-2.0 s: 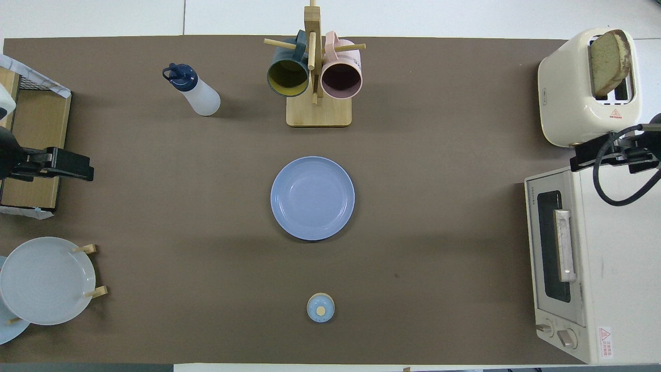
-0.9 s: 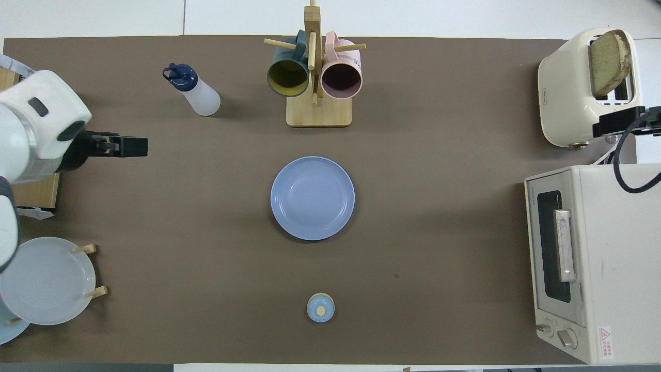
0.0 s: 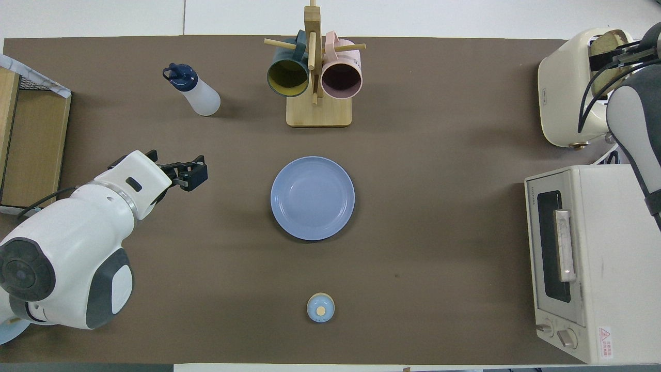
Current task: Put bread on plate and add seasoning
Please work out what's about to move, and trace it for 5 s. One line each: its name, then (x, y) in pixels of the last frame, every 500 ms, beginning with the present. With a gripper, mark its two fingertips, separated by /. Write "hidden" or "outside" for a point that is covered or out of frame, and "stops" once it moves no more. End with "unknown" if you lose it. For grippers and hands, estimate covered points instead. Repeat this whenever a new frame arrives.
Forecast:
slice of bread: (606, 66) (606, 66) (606, 66) (612, 63) (605, 66) (494, 105) (389, 148) (314, 185) (289, 196) (297, 195) (315, 191)
robot's left gripper: (199, 157)/(155, 153) (211, 150)/(171, 146) (216, 140)/(178, 137) (211, 123)/(174, 121) (219, 107)/(182, 107) (211, 95)/(175, 97) (215, 90)/(178, 93) (210, 82)/(172, 84) (215, 82)/(177, 84) (212, 81)/(176, 83) (205, 79)/(184, 81)
robot's right gripper: (653, 43)/(598, 59) (648, 49)/(604, 60) (635, 54)/(608, 61) (641, 51)/(634, 53) (648, 46)/(643, 48) (507, 93)/(502, 95) (406, 143)/(402, 143) (323, 182)/(320, 182) (297, 195)/(294, 195) (309, 195)/(306, 195) (334, 183)/(331, 183)

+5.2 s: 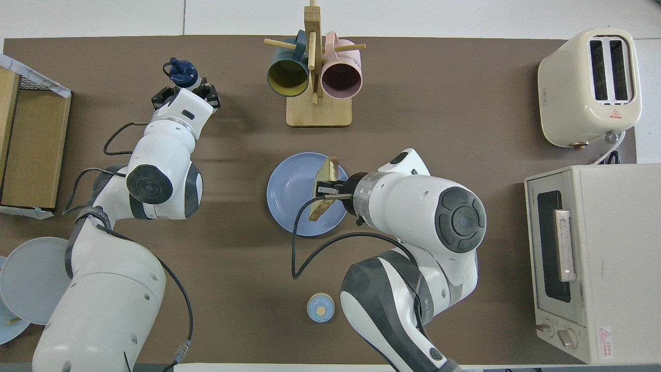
squeeze bottle with blue cap: (194, 87) (184, 74) (172, 61) (155, 59) (135, 77) (125, 118) (147, 153) (184, 180) (202, 195) (208, 198) (208, 198)
robot's left gripper: (203, 79)/(186, 80) (193, 69)/(177, 70) (177, 50)/(161, 52) (164, 44)/(145, 44) (147, 75)/(127, 71) (138, 124)/(120, 114) (164, 161)/(153, 144) (202, 192)/(196, 172) (212, 208)/(210, 187) (217, 213)/(216, 192) (220, 215)/(218, 193)
robot's right gripper: (331, 186)/(329, 185) (319, 192)/(316, 192) (323, 194)/(320, 193) (334, 198)/(330, 197) (352, 198)/(320, 197) (362, 180)/(324, 178) (362, 156)/(328, 151) (344, 152)/(316, 141) (296, 169)/(274, 162) (276, 159)/(254, 152) (264, 170)/(242, 164)

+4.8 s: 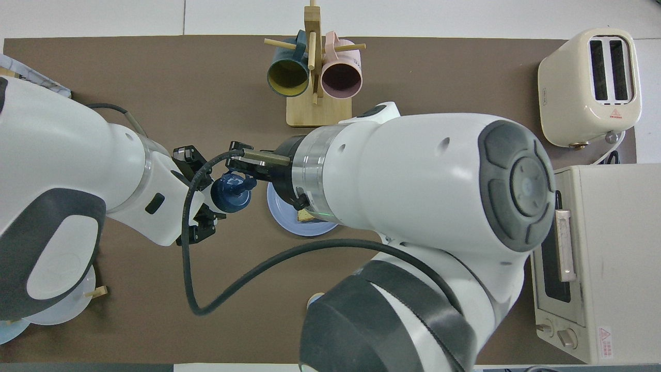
robot's right gripper: (264, 169)/(242, 163) (262, 170)/(243, 164) (259, 170)/(248, 167) (255, 168)/(254, 168) (259, 168)/(252, 166) (269, 175)/(240, 166) (263, 181)/(242, 176) (260, 181)/(249, 179) (260, 180)/(253, 179) (277, 163)/(274, 162) (284, 162)/(273, 158)

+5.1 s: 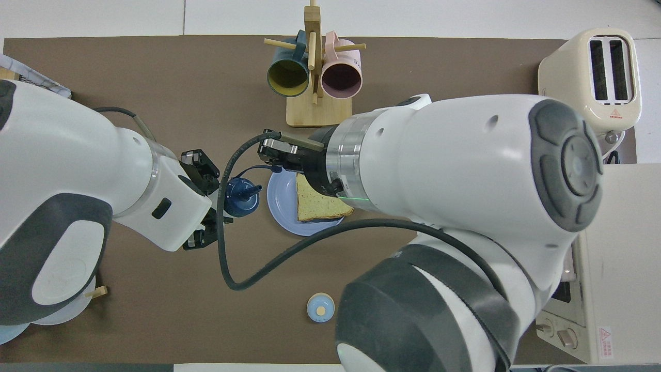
squeeze bottle with blue cap: (214, 202) (219, 204) (235, 211) (250, 218) (252, 220) (242, 220) (226, 217) (240, 215) (247, 215) stops
robot's left gripper: (226, 218)/(225, 197) (227, 218)/(226, 197) (244, 228)/(244, 206) (255, 234)/(256, 212) (252, 232)/(253, 210) (236, 228)/(237, 207) (235, 227)/(237, 205) (244, 218)/(246, 198) (244, 215)/(246, 196) (249, 221)/(252, 203) (240, 223)/(243, 205)
robot's right gripper: (287, 162)/(272, 156) (363, 147)/(312, 134) (489, 132)/(436, 130) (594, 142)/(533, 144) (636, 163)/(574, 162) (634, 173)/(572, 173) (630, 173)/(570, 172) (633, 171)/(573, 168) (637, 166)/(576, 166) stops

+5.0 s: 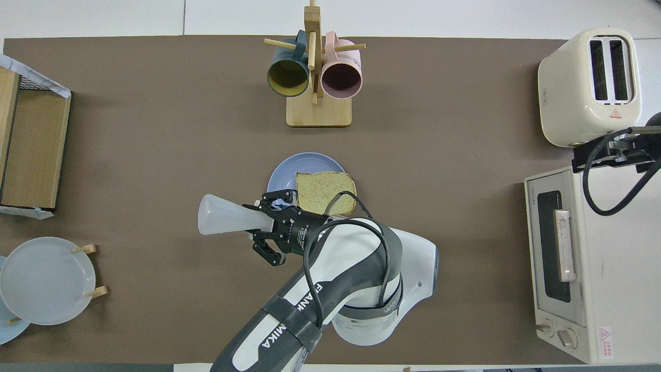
squeeze bottle with blue cap: (248, 219) (242, 211) (244, 207) (218, 177) (217, 166) (240, 174) (225, 155) (243, 166) (266, 191) (234, 164) (205, 143)
robot's left gripper: (241, 223)/(244, 205) (234, 217)/(238, 199) (237, 211)/(242, 194) (205, 176)/(209, 158) (214, 168)/(219, 150) (248, 187)/(254, 170) (223, 160)/(227, 142) (233, 164)/(237, 147) (270, 202)/(276, 185) (231, 167)/(235, 149) (200, 148)/(202, 130)

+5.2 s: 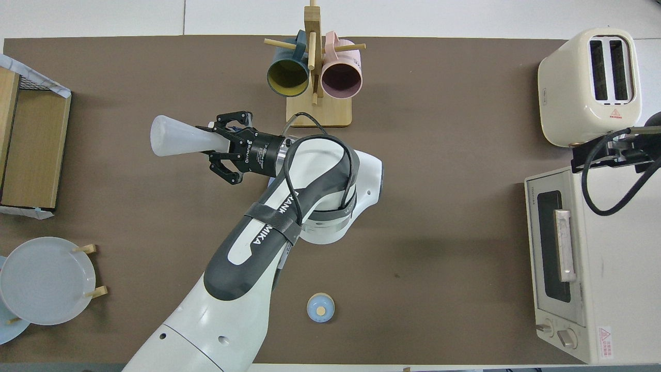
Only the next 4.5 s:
squeeze bottle with blue cap: (198, 139) (158, 129) (106, 139) (74, 144) (107, 124) (115, 98) (115, 77) (133, 78) (154, 82) (184, 92)
robot's left gripper: (193, 145)/(195, 127) (154, 136)/(154, 116) (103, 141)/(97, 118) (95, 154)/(83, 130) (118, 134)/(99, 115) (130, 100)/(107, 88) (128, 75)/(106, 69) (147, 74)/(126, 69) (167, 77)/(147, 73) (195, 86)/(177, 82)

